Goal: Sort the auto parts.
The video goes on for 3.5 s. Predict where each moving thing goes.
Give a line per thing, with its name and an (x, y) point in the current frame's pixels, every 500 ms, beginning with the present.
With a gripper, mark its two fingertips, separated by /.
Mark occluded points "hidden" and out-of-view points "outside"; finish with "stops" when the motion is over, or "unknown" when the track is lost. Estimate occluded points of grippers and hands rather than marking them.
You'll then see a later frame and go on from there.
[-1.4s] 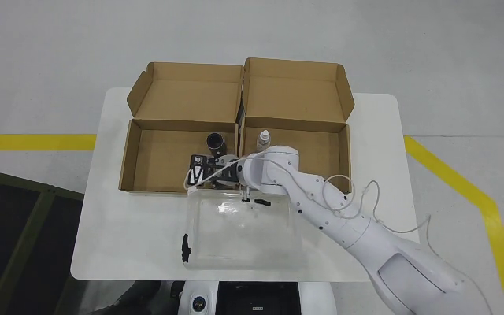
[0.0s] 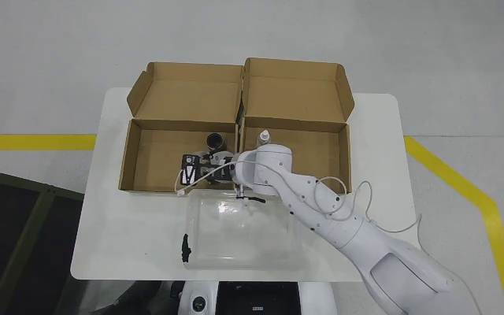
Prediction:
robot's right gripper: (196, 176)/(199, 155) (187, 181)/(191, 154) (208, 191)/(217, 160) (258, 187)/(273, 158) (305, 185)/(337, 156) (338, 197)/(378, 171) (344, 198)/(397, 167) (344, 198)/(397, 167)

